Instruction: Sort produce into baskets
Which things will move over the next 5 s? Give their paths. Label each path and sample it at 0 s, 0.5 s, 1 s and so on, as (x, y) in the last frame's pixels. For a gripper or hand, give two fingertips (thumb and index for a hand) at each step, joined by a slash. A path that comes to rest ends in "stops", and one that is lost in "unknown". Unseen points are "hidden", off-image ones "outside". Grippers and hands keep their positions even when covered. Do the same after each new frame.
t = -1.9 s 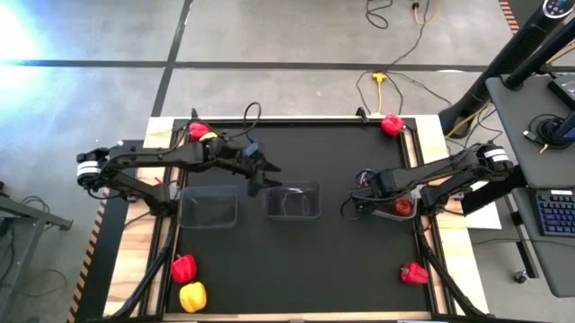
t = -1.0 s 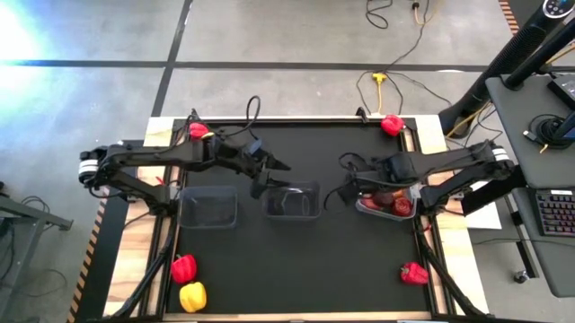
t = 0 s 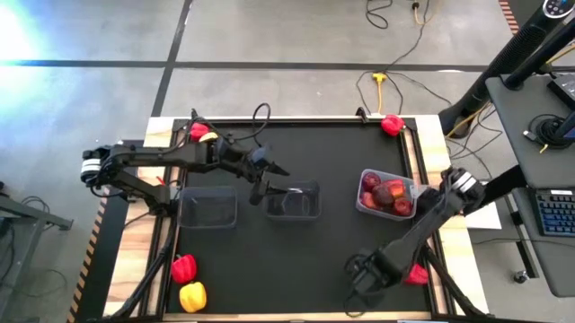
red bell pepper: (414, 274) (415, 275) (416, 279) (413, 275) (381, 279) (328, 276) (305, 274) (296, 276) (295, 276) (294, 275) (293, 272)
left gripper: (290, 174)/(288, 191) (288, 200)/(283, 219) (286, 213)/(279, 231) (286, 213)/(279, 232) (286, 212)/(280, 231) (281, 221)/(276, 241) (260, 248)/(257, 267) (249, 268)/(247, 286) (268, 271)/(264, 289) (284, 266)/(278, 287) (296, 261)/(287, 286)
right gripper: (374, 284)/(367, 266) (397, 293)/(392, 270) (407, 291)/(402, 267) (409, 288)/(405, 264) (378, 292)/(376, 268) (328, 289)/(329, 265) (305, 287)/(308, 263) (298, 289)/(301, 263) (307, 295)/(309, 268) (317, 302)/(320, 277) (320, 304)/(323, 279)

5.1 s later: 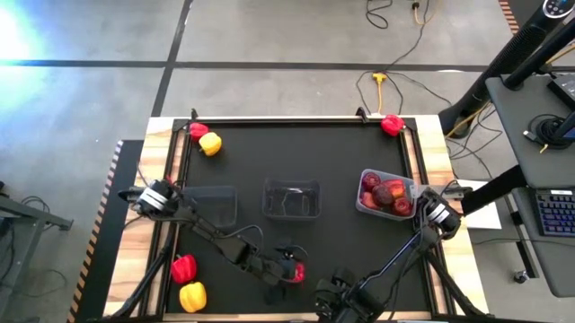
red bell pepper: (293, 271) (294, 274) (292, 264) (294, 220) (287, 194) (284, 187) (277, 189) stops
red bell pepper: (393, 125) (393, 125) (393, 125) (393, 125) (393, 125) hidden (393, 125) (393, 126) (393, 128) (362, 150) (324, 176)
left gripper: (298, 260)/(289, 286) (300, 262)/(292, 286) (295, 254)/(289, 277) (296, 213)/(293, 235) (289, 184)/(286, 206) (285, 179)/(281, 201) (283, 183)/(278, 204) (285, 184)/(275, 201) (284, 183)/(270, 200) (273, 188)/(259, 206) (260, 195)/(246, 215)
right gripper: (321, 305)/(323, 280) (322, 307)/(324, 282) (323, 298)/(325, 273) (327, 257)/(331, 231) (350, 182)/(354, 160) (353, 149)/(367, 133) (374, 139)/(393, 118) (381, 138)/(398, 117) (381, 138)/(399, 118) (353, 160)/(367, 140) (317, 187)/(327, 166)
hand on the right: outside outside outside outside outside outside outside (416, 308)/(445, 287) (413, 314)/(441, 299) outside outside

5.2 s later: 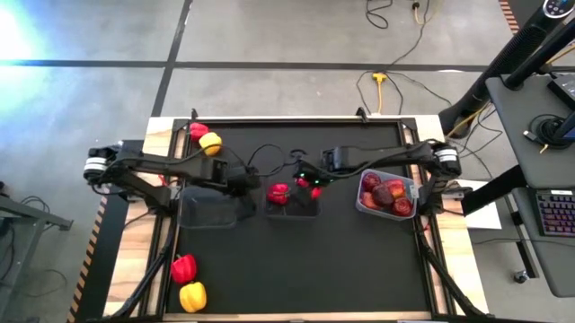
red bell pepper: (183, 268) (183, 268) (183, 268) (183, 268) (183, 268) (183, 268) (183, 268) (183, 268) (184, 268) (187, 267) (195, 264)
left gripper: (254, 197)/(241, 218) (246, 200)/(234, 220) (240, 203)/(229, 221) (244, 205)/(232, 222) (250, 213)/(236, 230) (231, 235)/(216, 253) (212, 256)/(196, 275) (199, 262)/(185, 284) (193, 257)/(181, 283) (196, 256)/(184, 281) (203, 254)/(192, 279)
right gripper: (303, 198)/(311, 177) (298, 201)/(305, 178) (294, 204)/(301, 179) (291, 203)/(299, 178) (293, 208)/(300, 185) (297, 226)/(304, 203) (302, 244)/(308, 221) (297, 247)/(304, 225) (291, 247)/(298, 225) (298, 267)/(305, 244) (298, 267)/(305, 245)

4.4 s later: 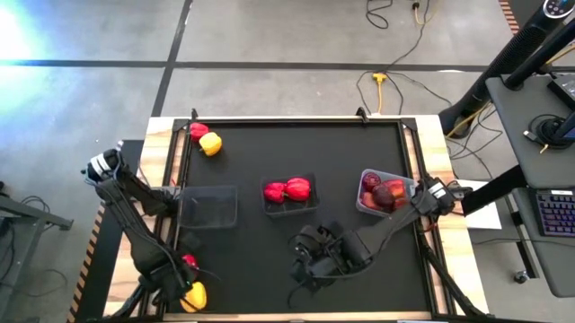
red bell pepper: (185, 267) (193, 265) (204, 263) (227, 262) (254, 264) (267, 270) (273, 274) (271, 277) (270, 259) (274, 217) (280, 188)
left gripper: (195, 257)/(182, 282) (202, 254)/(190, 279) (211, 252)/(201, 277) (231, 251)/(223, 275) (255, 253)/(247, 277) (268, 258)/(259, 283) (277, 262)/(266, 286) (278, 264)/(266, 288) (276, 248)/(266, 270) (279, 208)/(270, 231) (284, 180)/(277, 203)
right gripper: (298, 266)/(305, 244) (298, 267)/(305, 245) (298, 268)/(305, 246) (298, 273)/(305, 250) (297, 283)/(303, 260) (309, 299)/(314, 274) (316, 304)/(322, 279) (317, 304)/(323, 279) (317, 304)/(323, 278) (315, 300)/(321, 276) (312, 297)/(318, 274)

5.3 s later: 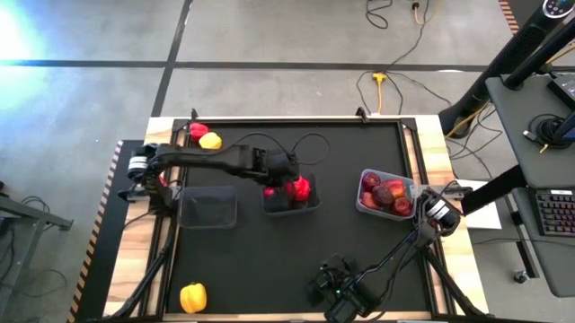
red bell pepper: (199, 131) (199, 131) (199, 131) (199, 131) (199, 131) (199, 131) (199, 131) (199, 131) (199, 129) (206, 130) (238, 113)
left gripper: (287, 180)/(281, 203) (286, 186)/(278, 207) (295, 188)/(280, 208) (315, 178)/(297, 200) (291, 175)/(275, 189) (248, 134)/(237, 149) (221, 123)/(220, 140) (199, 121)/(208, 139) (199, 119)/(211, 139) (204, 120)/(217, 139) (240, 103)/(243, 125)
right gripper: (310, 298)/(317, 274) (308, 298)/(315, 274) (312, 297)/(319, 273) (317, 296)/(325, 273) (327, 289)/(335, 266) (336, 240)/(341, 217) (340, 211)/(345, 189) (343, 188)/(348, 168) stops
hand on the left: outside outside outside outside outside outside outside (174, 310)/(147, 290) (179, 308)/(155, 285) (181, 313)/(161, 293) outside

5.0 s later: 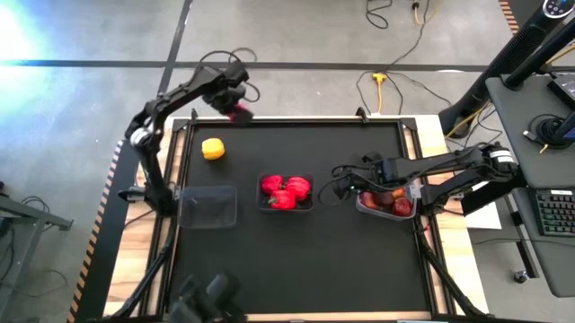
red bell pepper: (282, 199) (282, 199) (282, 199) hidden (282, 199) (279, 198) hidden hidden hidden (268, 204) (268, 204)
red bell pepper: (238, 113) (284, 133) (302, 195) (307, 203) (304, 197) (302, 197) (294, 202) (288, 207) stops
clear plastic basket: (286, 194) (286, 194) (286, 194) (286, 194) (286, 194) (285, 193) (280, 195) (276, 198) stops
left gripper: (240, 103)/(243, 125) (286, 122)/(284, 150) (302, 183)/(298, 211) (309, 193)/(305, 219) (306, 186)/(308, 211) (299, 186)/(300, 211) (289, 191)/(287, 216) (283, 199)/(279, 224) (279, 198)/(271, 220) (258, 175)/(234, 186) (224, 152)/(208, 168)
right gripper: (343, 193)/(348, 172) (342, 208)/(341, 188) (346, 226)/(356, 205) (330, 246)/(342, 230) (336, 226)/(348, 207) (326, 202)/(337, 182) (311, 196)/(321, 175) (308, 197)/(318, 177) (321, 224)/(325, 206) (332, 275)/(336, 257) (329, 301)/(334, 285)

